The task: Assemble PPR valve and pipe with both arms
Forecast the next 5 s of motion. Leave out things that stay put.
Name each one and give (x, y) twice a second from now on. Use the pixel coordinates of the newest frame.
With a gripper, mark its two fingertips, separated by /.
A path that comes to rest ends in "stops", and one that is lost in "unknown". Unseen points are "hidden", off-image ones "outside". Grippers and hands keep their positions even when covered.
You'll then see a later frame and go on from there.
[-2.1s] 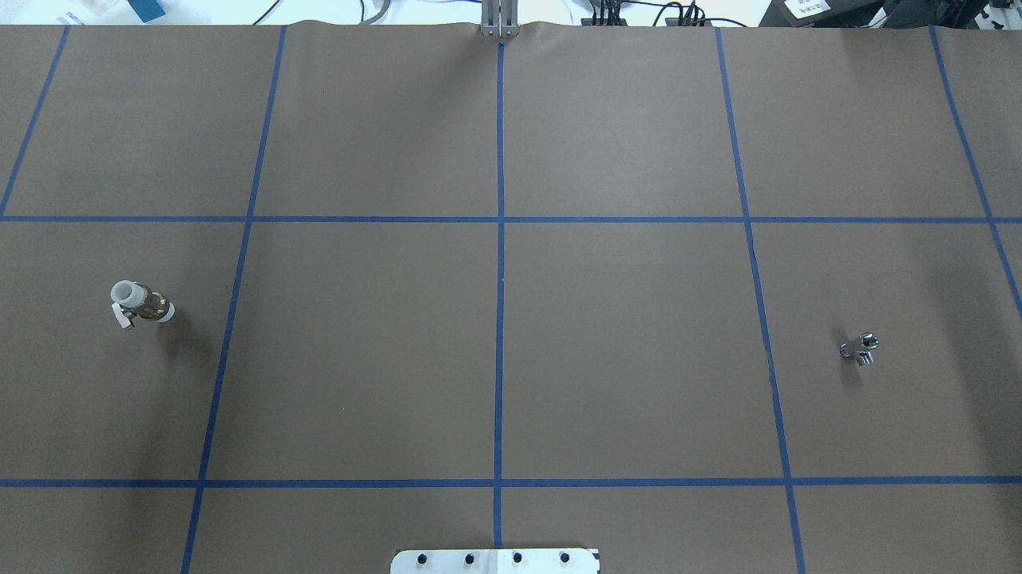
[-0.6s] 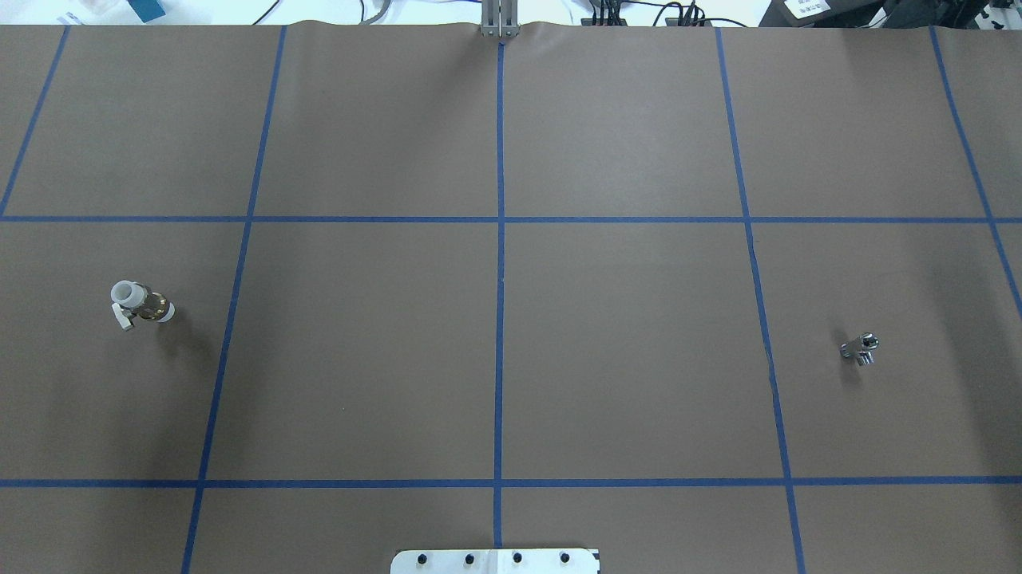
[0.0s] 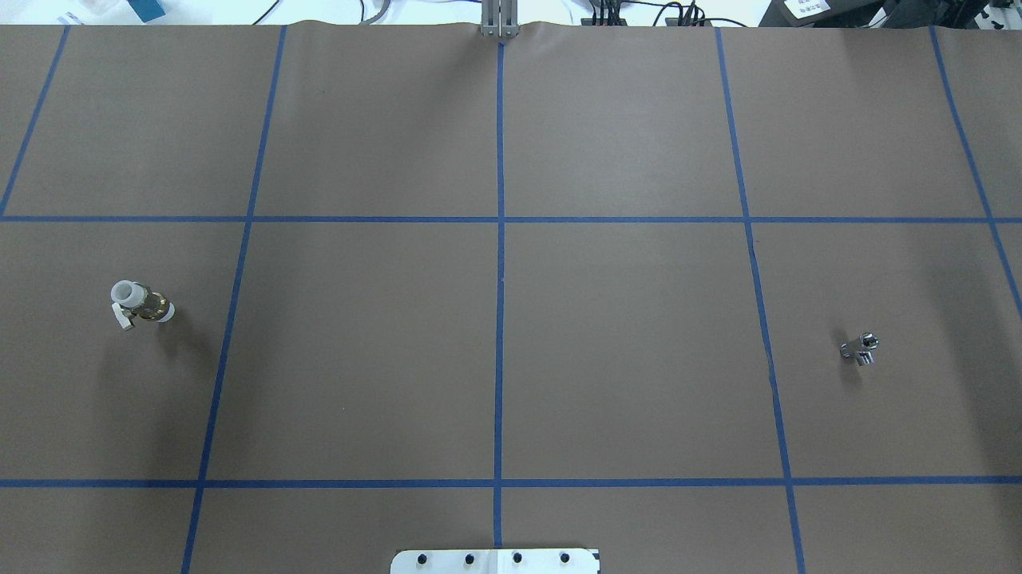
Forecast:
white and brass PPR valve: (142, 303) (142, 303) (142, 303) (142, 303) (142, 303) (144, 303) (154, 307) (160, 309) stops
robot's left gripper: outside outside (25, 267)/(77, 289) (89, 305)/(149, 322) (115, 301)/(173, 316) (110, 303)/(166, 322) (121, 304)/(167, 321) (124, 301)/(166, 316) (125, 297)/(171, 313) (131, 294)/(177, 310) (143, 299)/(170, 309)

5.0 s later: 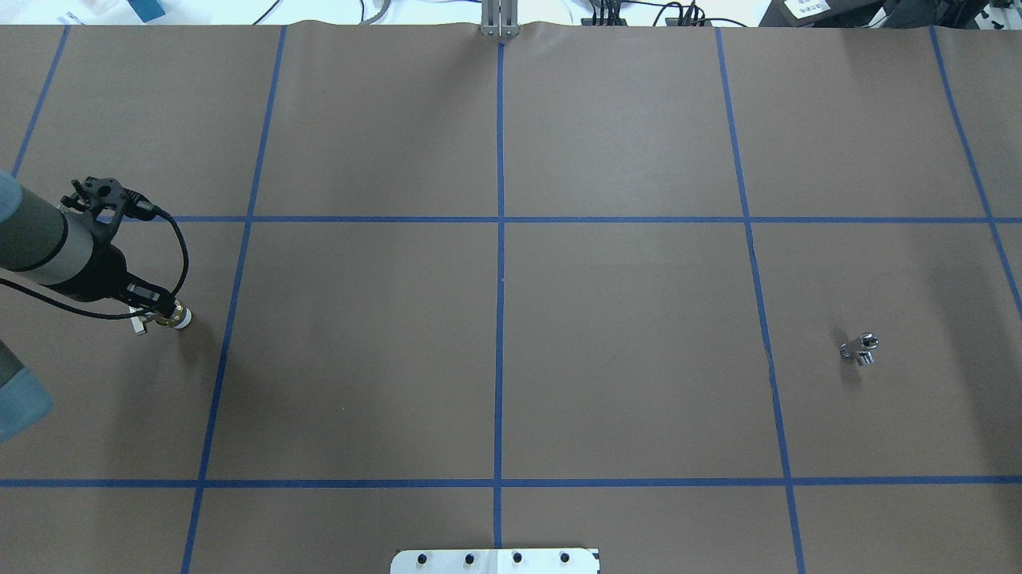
white and brass PPR valve: (161, 308) (200, 307) (321, 302) (411, 292) (480, 289) (495, 293) stops
robot's left gripper: (142, 299)/(170, 309) (174, 292)/(203, 301) (306, 296)/(337, 300) (402, 284)/(434, 285) (471, 282)/(500, 281) (482, 285)/(512, 285) (475, 283)/(524, 283) (447, 270)/(514, 269) (292, 268)/(361, 280) (149, 248)/(214, 273) (115, 249)/(176, 278)
robot's right gripper: outside outside outside outside outside outside outside outside outside (998, 258)/outside (902, 294)/(964, 297)

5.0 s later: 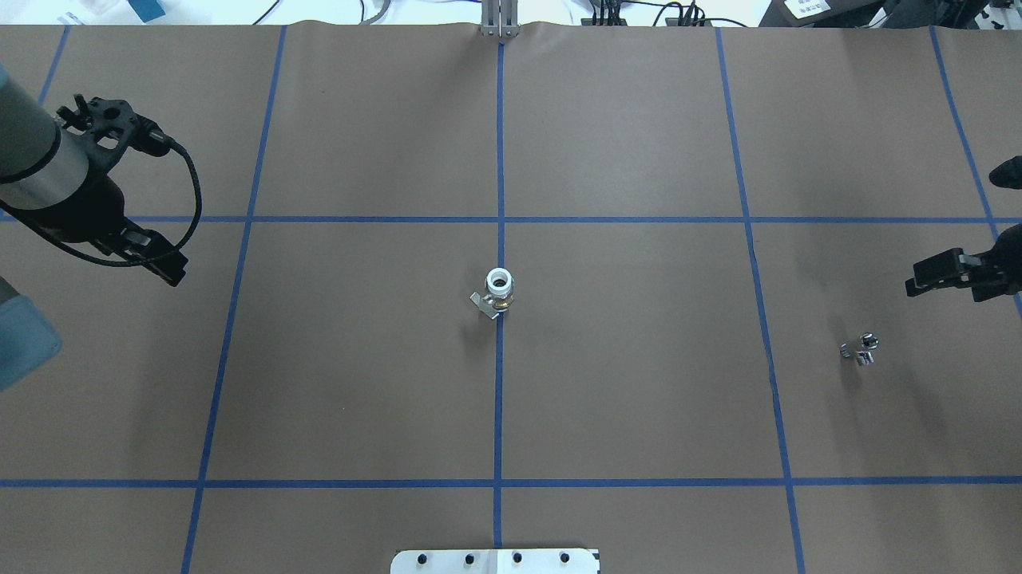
chrome pipe fitting: (861, 349) (861, 349) (861, 349) (860, 348) (855, 344) (851, 339) (785, 297) (688, 270) (601, 263) (528, 260) (495, 261)
robot's left gripper: (115, 249)/(176, 278) (115, 249)/(177, 278) (116, 249)/(178, 277) (115, 249)/(177, 278) (115, 249)/(177, 277) (114, 248)/(176, 277) (54, 220)/(115, 251) outside outside outside outside
robot's right gripper: (906, 292)/(968, 296) (859, 328)/(919, 324) (839, 342)/(896, 336) (839, 348)/(890, 342) (845, 349)/(877, 346) (847, 342)/(864, 340) (786, 296)/(803, 297) (672, 261)/(691, 266) (588, 256)/(608, 264) (510, 253)/(528, 262) (483, 254)/(500, 262)

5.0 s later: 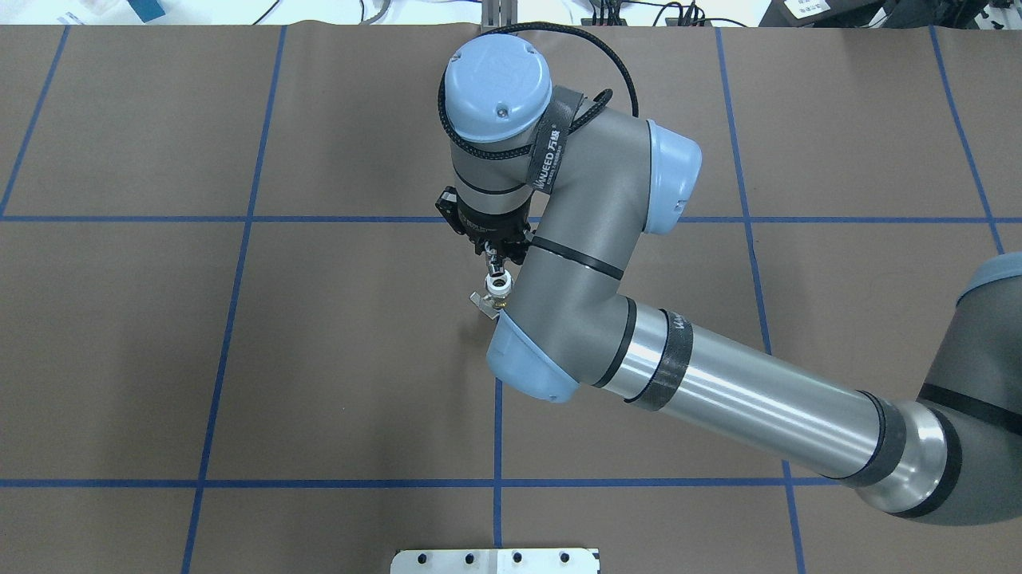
robot's right gripper: (483, 253)/(500, 262) (482, 269)/(500, 278) (486, 269)/(502, 277) (490, 270)/(506, 278) (493, 271)/(509, 280) (490, 269)/(518, 282) (480, 261)/(521, 281) (504, 214)/(567, 242) (650, 167)/(718, 183) (823, 151)/(892, 147) (1009, 172)/outside

